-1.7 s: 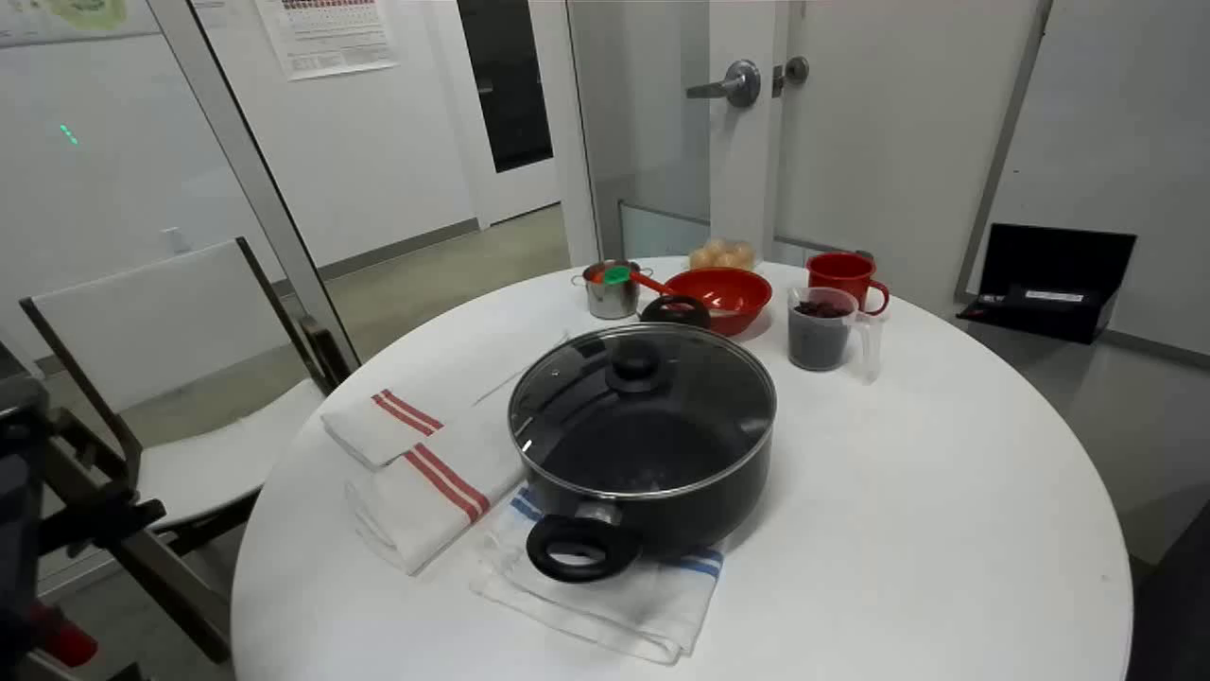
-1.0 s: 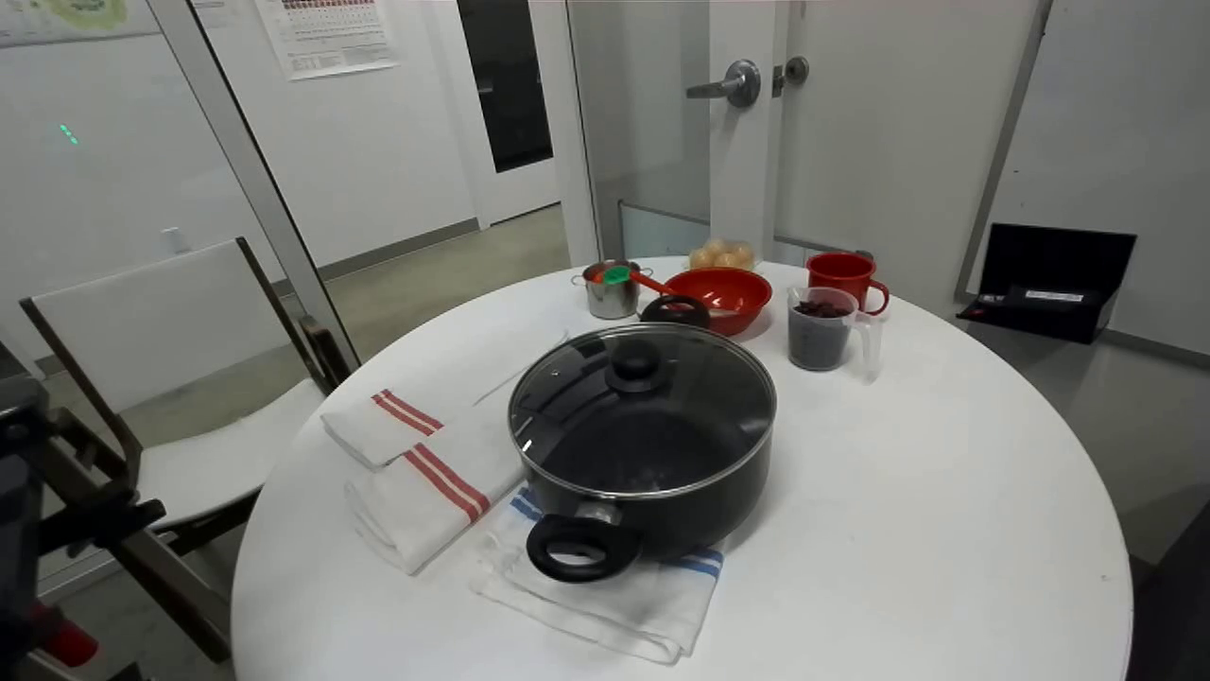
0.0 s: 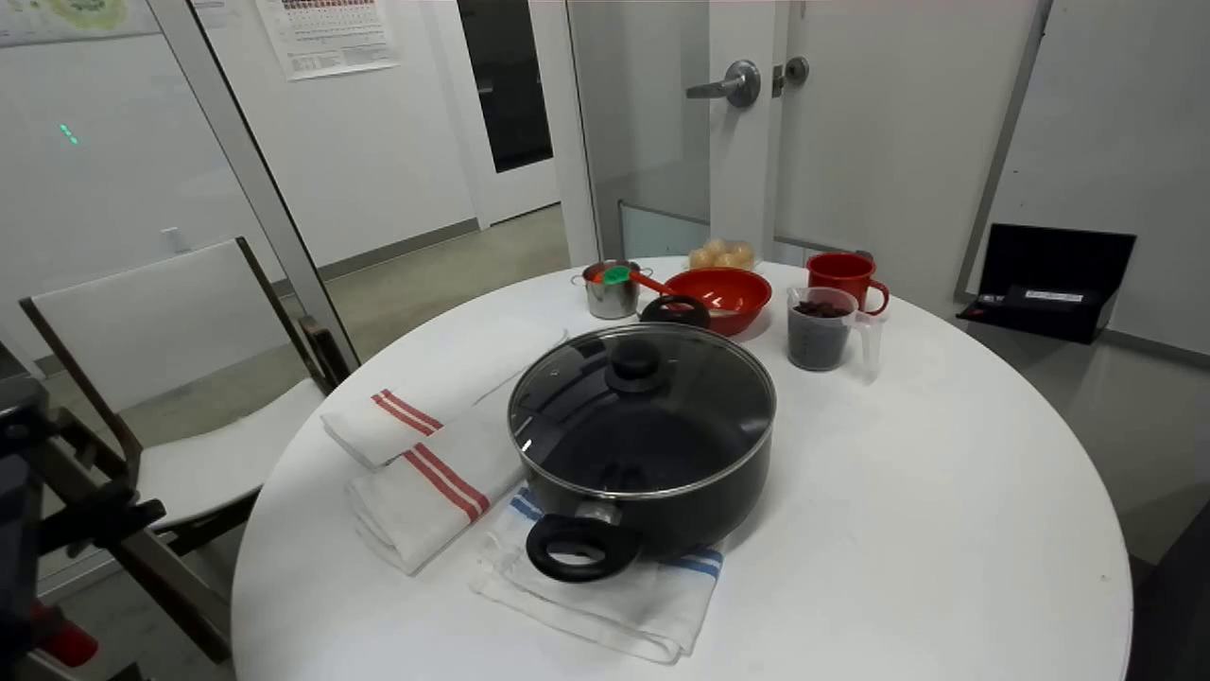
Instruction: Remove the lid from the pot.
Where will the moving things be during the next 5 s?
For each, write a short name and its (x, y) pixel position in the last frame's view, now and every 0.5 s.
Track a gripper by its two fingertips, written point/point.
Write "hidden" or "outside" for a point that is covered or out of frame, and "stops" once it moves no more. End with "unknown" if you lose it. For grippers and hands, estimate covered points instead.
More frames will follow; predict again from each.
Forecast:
glass lid with black knob: (641, 407) (641, 407) (641, 407) (641, 407) (641, 407) (641, 407) (641, 407) (641, 407) (641, 407) (644, 397) (645, 350)
gripper: outside (672, 155)/(563, 159) (699, 264)/(603, 255) (665, 311)/(579, 296) (659, 340)/(574, 320) (673, 349)/(587, 328) (671, 364)/(587, 340) (674, 373)/(592, 348) (658, 375)/(614, 361) (659, 373)/(615, 359) (666, 312)/(620, 302)

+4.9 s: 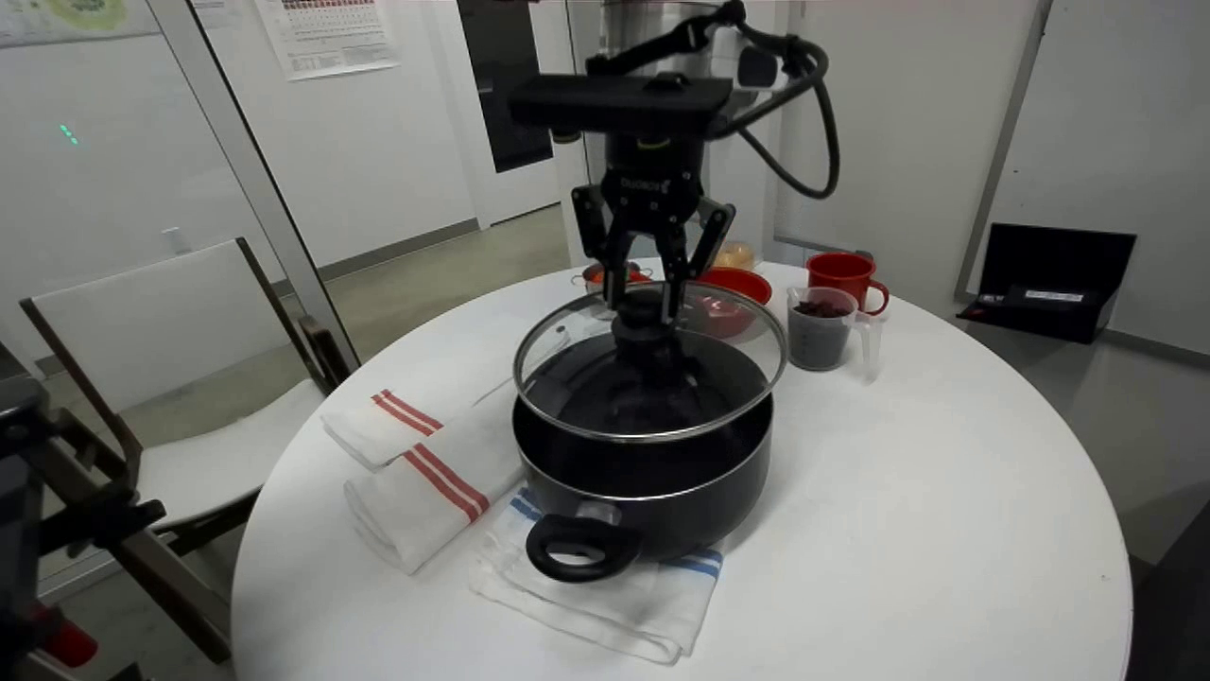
glass lid with black knob: (650, 358) (611, 302) (571, 247) (526, 217) (496, 234) (473, 250) (463, 293) (468, 335) (482, 358) (484, 372) (494, 383)
gripper: (666, 326)/(620, 315) (644, 220)/(597, 217) (597, 174)/(554, 174) (546, 184)/(506, 184) (495, 211)/(457, 210) (489, 221)/(450, 219) (488, 265)/(450, 263) (482, 313)/(445, 310) (501, 331)/(466, 333) (500, 344)/(465, 348) (512, 355)/(478, 361)

